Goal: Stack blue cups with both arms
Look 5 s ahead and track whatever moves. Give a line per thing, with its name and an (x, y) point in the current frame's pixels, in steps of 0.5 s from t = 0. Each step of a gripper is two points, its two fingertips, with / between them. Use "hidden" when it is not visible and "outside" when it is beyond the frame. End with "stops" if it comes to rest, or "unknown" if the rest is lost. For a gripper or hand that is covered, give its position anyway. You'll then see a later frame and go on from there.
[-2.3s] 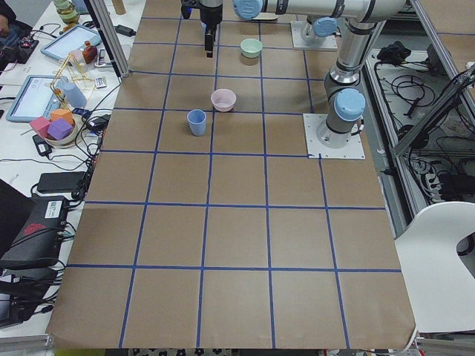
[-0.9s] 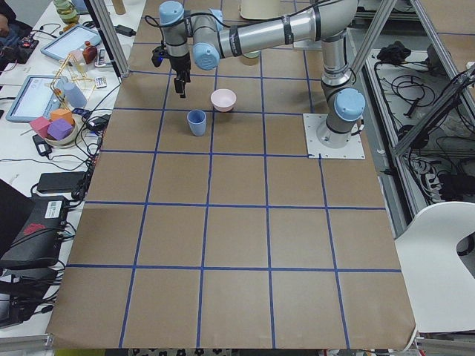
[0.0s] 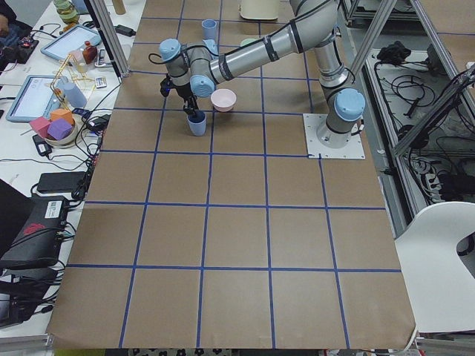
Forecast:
blue cup: (197, 122) (193, 101) (189, 80) (189, 65) (193, 64) stops
robot's left gripper: (195, 118)/(197, 110) (194, 113)/(194, 112) (186, 74)/(187, 73) (190, 57)/(191, 56) (196, 59)/(196, 58) (201, 56)/(202, 48) (212, 42)/(215, 30) (223, 51)/(224, 37) (226, 58)/(226, 44) (228, 57)/(227, 43) (230, 56)/(230, 41)
robot's right gripper: outside outside outside outside outside outside outside outside outside (203, 15)/(205, 6) (209, 23)/(211, 15)

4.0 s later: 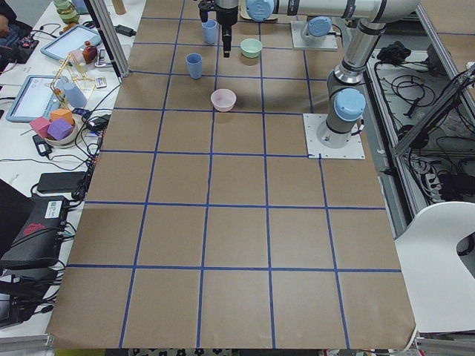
blue cup: (209, 32) (209, 32) (209, 32) (207, 30) (203, 25) (196, 24) (192, 30) (190, 38) (190, 43) (190, 46) (190, 47)
robot's right gripper: outside (204, 15)/(205, 7) (210, 24)/(211, 16) (208, 25)/(209, 20) (204, 18)/(204, 17) (197, 14)/(197, 14) (194, 20)/(194, 20) (192, 34)/(193, 33) (190, 37)/(191, 37) stops

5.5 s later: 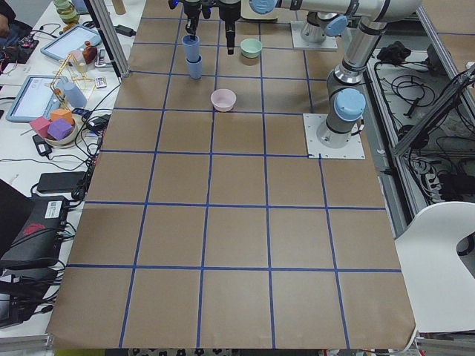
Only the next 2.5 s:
robot's right gripper: (194, 39)/(194, 39) (195, 43)/(196, 41) (189, 32)/(194, 22) outside outside outside

